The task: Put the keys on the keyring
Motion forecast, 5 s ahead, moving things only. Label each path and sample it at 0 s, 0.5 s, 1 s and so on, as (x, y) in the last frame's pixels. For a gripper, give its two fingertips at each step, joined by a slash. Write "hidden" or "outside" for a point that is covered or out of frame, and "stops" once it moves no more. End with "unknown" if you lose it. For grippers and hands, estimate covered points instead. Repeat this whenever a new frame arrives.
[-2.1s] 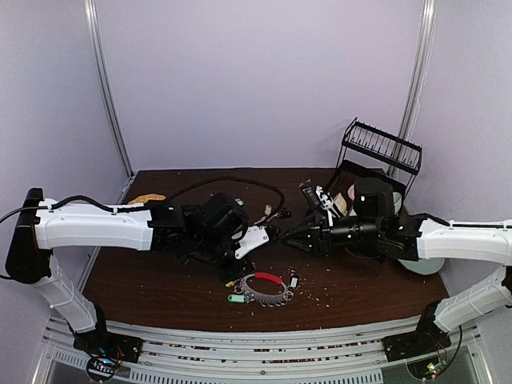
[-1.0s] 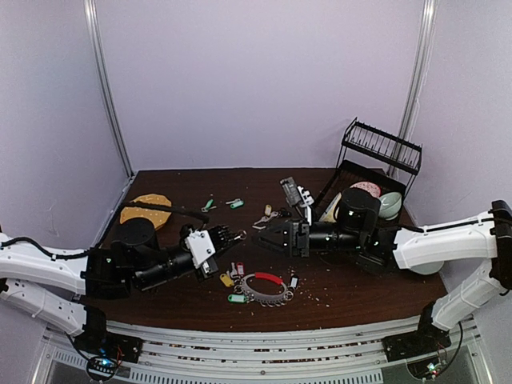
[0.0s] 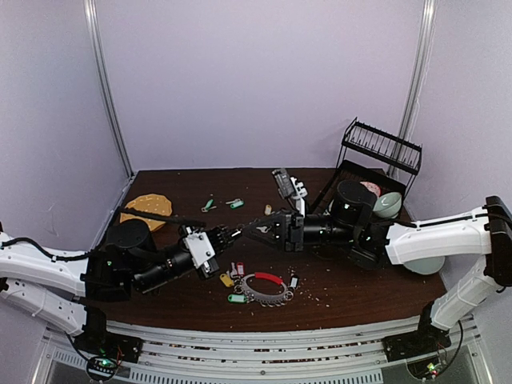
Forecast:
large metal keyring with red grip and tagged keys: (262, 288) (262, 288) (262, 288) (262, 288) (256, 288) (242, 289) (228, 290) (226, 290) (226, 290) (223, 293) (223, 293)
key with yellow tag: (237, 233) (242, 235) (275, 232) (317, 228) (324, 231) (322, 236) (319, 240) (309, 255) (311, 252) (307, 256) (307, 254)
left gripper: (237, 230)/(238, 234) (229, 227)/(245, 249) (244, 236)/(255, 256) (268, 262)/(256, 265) (259, 280)/(241, 281) (235, 286)/(220, 288) (210, 292)/(199, 296) (252, 289)/(239, 295) (252, 290)/(240, 296) (246, 301)/(233, 305) (243, 301)/(230, 305)
right gripper: (242, 228)/(242, 232) (248, 226)/(249, 230) (280, 221)/(281, 224) (321, 217)/(322, 220) (329, 220)/(330, 224) (326, 225)/(327, 228) (324, 229)/(324, 232) (313, 244)/(314, 247) stops

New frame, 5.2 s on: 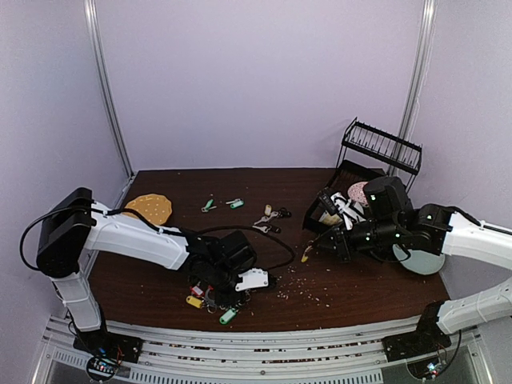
large metal keyring with red grip and tagged keys: (223, 293) (223, 292) (223, 292) (222, 291) (259, 280) (265, 281) (260, 308) (250, 310) stops
key with yellow tag: (306, 254) (309, 254) (311, 254) (313, 254) (297, 260) (293, 275) (296, 284) (294, 281) (294, 281) (295, 278) (297, 276)
left gripper: (242, 302)/(229, 305) (245, 298)/(234, 301) (249, 295)/(239, 298) (251, 291)/(243, 295) (266, 255)/(264, 258) (278, 262)/(276, 266) (272, 278)/(270, 282) (271, 287)/(268, 290) (272, 286)/(266, 290) (278, 277)/(270, 277) (273, 291)/(265, 291)
right gripper: (311, 243)/(312, 246) (313, 243)/(314, 246) (315, 243)/(316, 246) (317, 244)/(318, 247) (301, 249)/(302, 252) (295, 264)/(296, 268) (300, 275)/(300, 278) (297, 273)/(298, 276) (296, 272)/(297, 275) (298, 270)/(299, 273) (300, 267)/(301, 271)

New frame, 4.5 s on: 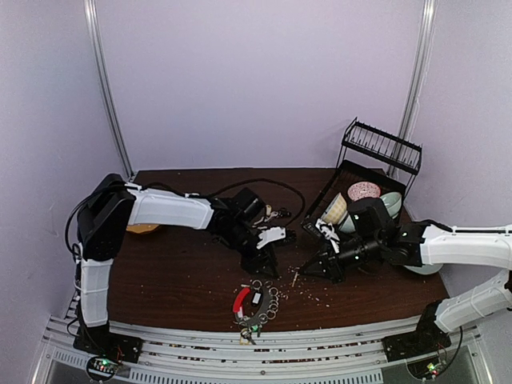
large metal keyring with red grip and tagged keys: (254, 308) (253, 308) (248, 309) (246, 309) (246, 309) (246, 309) (247, 309) (248, 306) (248, 293) (260, 282) (272, 276)
left gripper: (278, 276)/(270, 276) (273, 293)/(265, 293) (268, 295)/(262, 294) (257, 291)/(251, 290) (255, 280)/(251, 279) (258, 280)/(254, 280) (258, 287)/(253, 286) (259, 283)/(255, 284) (260, 263)/(257, 267) (269, 255)/(267, 259) (272, 255)/(271, 260)

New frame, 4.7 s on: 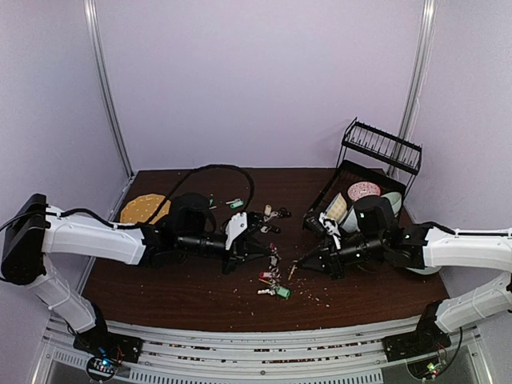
large metal keyring with red grip and tagged keys: (273, 273) (271, 279) (266, 274) (259, 257) (264, 281) (262, 289) (262, 290) (262, 290) (262, 288) (262, 284) (262, 280)
key with yellow tag: (292, 270) (295, 270) (297, 269) (300, 264) (304, 263) (308, 260) (309, 259) (309, 258) (310, 255) stops
left gripper: (272, 251)/(271, 255) (272, 259)/(271, 264) (266, 257)/(265, 263) (264, 266)/(261, 271) (263, 305)/(251, 311) (260, 303)/(245, 305) (262, 308)/(246, 304) (253, 306)/(239, 305) (257, 305)/(247, 311) (260, 302)/(252, 311) (260, 295)/(254, 302)
right gripper: (296, 262)/(297, 266) (298, 262)/(299, 265) (301, 260)/(301, 264) (304, 256)/(305, 259) (308, 255)/(309, 258) (312, 251)/(313, 255) (313, 250)/(314, 254) (313, 249)/(314, 252) (314, 246)/(315, 249) stops

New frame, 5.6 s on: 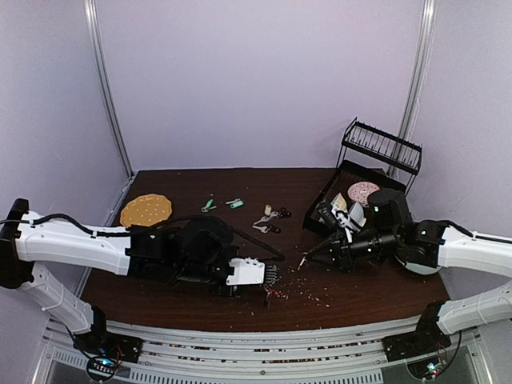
large metal keyring with red grip and tagged keys: (267, 283) (272, 280) (269, 266) (266, 264) (266, 275) (266, 276) (266, 276) (266, 276) (261, 257) (261, 229) (269, 216)
key with yellow tag: (302, 262) (295, 272) (298, 279) (303, 278) (308, 274) (311, 277) (311, 277) (311, 276) (309, 277) (301, 270) (295, 269)
left gripper: (266, 282)/(263, 286) (272, 278)/(270, 283) (269, 280)/(264, 290) (267, 284)/(255, 292) (268, 289)/(251, 288) (266, 297)/(251, 291) (267, 299)/(255, 294) (268, 295)/(258, 295) (268, 277)/(262, 280) (275, 254)/(272, 259) (290, 244)/(288, 249)
right gripper: (306, 254)/(307, 257) (298, 262)/(298, 266) (300, 269)/(301, 272) (306, 269)/(307, 272) (311, 265)/(312, 268) (314, 268)/(315, 271) (315, 269)/(315, 272) (315, 268)/(316, 271) (312, 269)/(313, 272) (304, 262)/(305, 266) (302, 257)/(302, 260)

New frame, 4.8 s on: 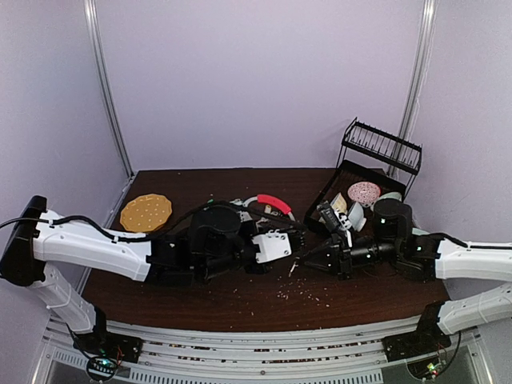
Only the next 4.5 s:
large metal keyring with red grip and tagged keys: (267, 216) (271, 216) (265, 227) (247, 261) (242, 273) stops
key with yellow tag: (293, 268) (299, 269) (306, 267) stops
left gripper: (285, 244)/(282, 249) (296, 245)/(294, 250) (290, 247)/(288, 252) (268, 268)/(257, 275) (260, 277)/(246, 283) (258, 276)/(244, 281) (259, 279)/(245, 286) (261, 283)/(246, 291) (254, 283)/(241, 291) (250, 281)/(238, 289)
right gripper: (298, 258)/(299, 262) (305, 255)/(306, 259) (312, 254)/(313, 257) stops

